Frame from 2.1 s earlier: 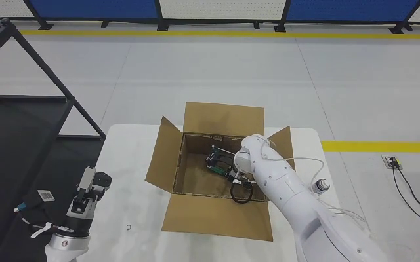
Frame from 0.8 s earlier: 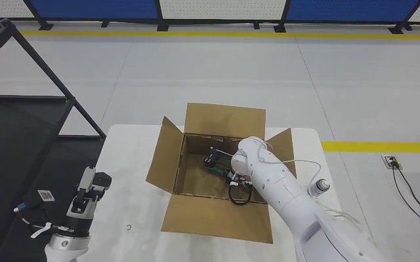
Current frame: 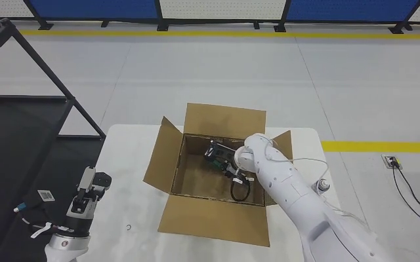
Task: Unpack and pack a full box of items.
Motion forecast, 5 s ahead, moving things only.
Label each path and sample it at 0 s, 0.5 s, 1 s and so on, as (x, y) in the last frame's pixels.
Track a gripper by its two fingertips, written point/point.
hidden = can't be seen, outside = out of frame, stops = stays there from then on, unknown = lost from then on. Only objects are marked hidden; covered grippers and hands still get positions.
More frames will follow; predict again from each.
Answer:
green-handled ratchet wrench: (227, 172) (223, 170) (222, 170) (224, 168) (240, 167) (293, 167) (331, 174) (337, 177) (333, 186) (327, 204) (325, 216)
robot's right gripper: (225, 173)/(227, 169) (218, 170)/(219, 166) (217, 174)/(220, 170) (217, 174)/(219, 169) (226, 165)/(230, 159) (285, 161)/(290, 156) (324, 170)/(329, 168) (328, 176)/(333, 174) (325, 183)/(330, 183) (323, 206)/(327, 205) (317, 220)/(321, 218)

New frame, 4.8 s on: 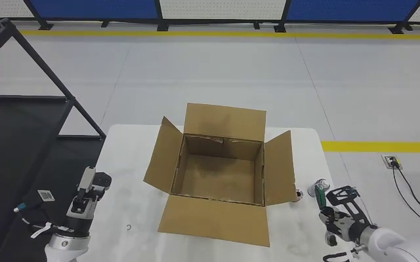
green-handled ratchet wrench: (325, 214) (323, 219) (332, 223) (332, 219) (334, 216) (328, 215) (327, 213) stops
robot's left gripper: (102, 174)/(89, 168) (102, 174)/(89, 168) (102, 174)/(89, 168) (102, 174)/(89, 168) (102, 174)/(89, 168) (102, 174)/(89, 168) (102, 174)/(89, 168) (102, 174)/(89, 168) (102, 174)/(89, 168) (99, 174)/(86, 168) (121, 189)/(124, 191)
robot's right gripper: (320, 215)/(324, 214) (318, 223)/(322, 222) (331, 225)/(335, 225) (327, 221)/(331, 221) (330, 215)/(334, 217) (323, 214)/(327, 216) (324, 212)/(328, 214) (320, 211)/(330, 216) (325, 207)/(336, 212) (327, 193)/(340, 203) (334, 202)/(335, 202)

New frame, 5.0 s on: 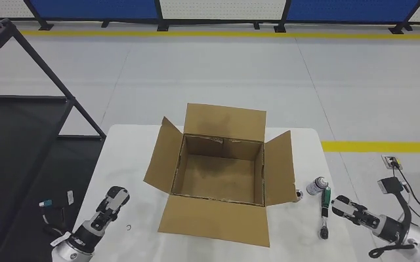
open cardboard box: (219, 174) (219, 174) (219, 174) (219, 174) (219, 174) (219, 174) (220, 173) (221, 173) (219, 172) (211, 172) (208, 173)
robot's left gripper: (121, 189)/(124, 191) (123, 181)/(130, 183) (128, 179)/(140, 178) (136, 177)/(148, 178) (129, 181)/(140, 183) (127, 182)/(137, 183) (138, 177)/(153, 178) (150, 174)/(150, 174) (143, 173)/(144, 173) (135, 172)/(135, 172) (134, 176)/(134, 176)
robot's right gripper: (334, 202)/(335, 202) (330, 197)/(325, 193) (312, 181)/(305, 182) (307, 172)/(295, 176) (292, 162)/(282, 167) (287, 159)/(280, 166) (306, 172)/(297, 176) (309, 171)/(299, 176) stops

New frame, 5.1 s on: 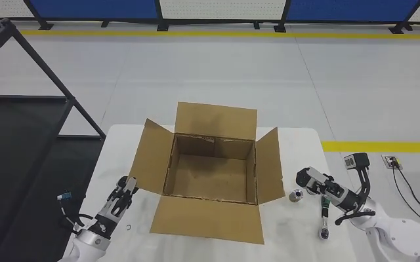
robot's left gripper: (133, 177)/(134, 177) (127, 180)/(136, 178) (109, 181)/(117, 178) (96, 175)/(96, 172) (101, 179)/(102, 176) (105, 180)/(106, 177) stops
robot's right gripper: (309, 169)/(299, 174) (310, 170)/(299, 174) (325, 174)/(312, 174) (336, 173)/(325, 177) (327, 174)/(339, 181) (325, 195)/(357, 204) (320, 201)/(356, 211) (315, 206)/(352, 214) (313, 207)/(351, 216) (316, 207)/(346, 218) (319, 210)/(338, 218)

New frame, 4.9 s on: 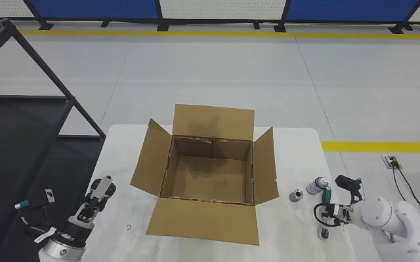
green-handled ratchet wrench: (325, 213) (325, 213) (326, 213) (330, 210) (330, 205) (330, 199) (329, 195) stops
robot's right gripper: (319, 209)/(338, 217) (319, 210)/(336, 217) (321, 210)/(333, 216) (329, 209)/(331, 210) (334, 196)/(336, 197) (327, 193)/(327, 193) stops

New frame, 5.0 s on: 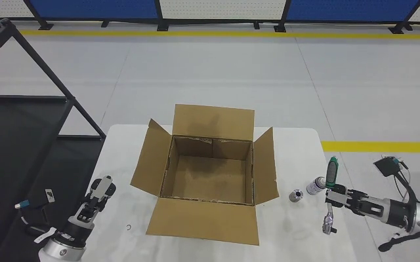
green-handled ratchet wrench: (329, 195) (321, 188) (308, 188) (292, 187) (266, 176) (240, 165) (219, 156) (212, 159) (208, 161) (209, 165) (216, 172)
robot's left gripper: (106, 181)/(108, 178) (107, 181)/(108, 177) (101, 181)/(101, 175) (106, 179)/(106, 173) (97, 182)/(87, 174) (97, 182)/(87, 174) (99, 183)/(87, 175) (94, 187)/(78, 180) stops
robot's right gripper: (326, 193)/(327, 193) (315, 186)/(315, 185) (306, 188)/(306, 186) (281, 192)/(282, 190) (229, 159)/(231, 158) (223, 153)/(224, 152) (214, 156)/(216, 155) (206, 162)/(207, 161) (203, 165)/(205, 163) (207, 166)/(208, 164) (215, 172)/(216, 170)

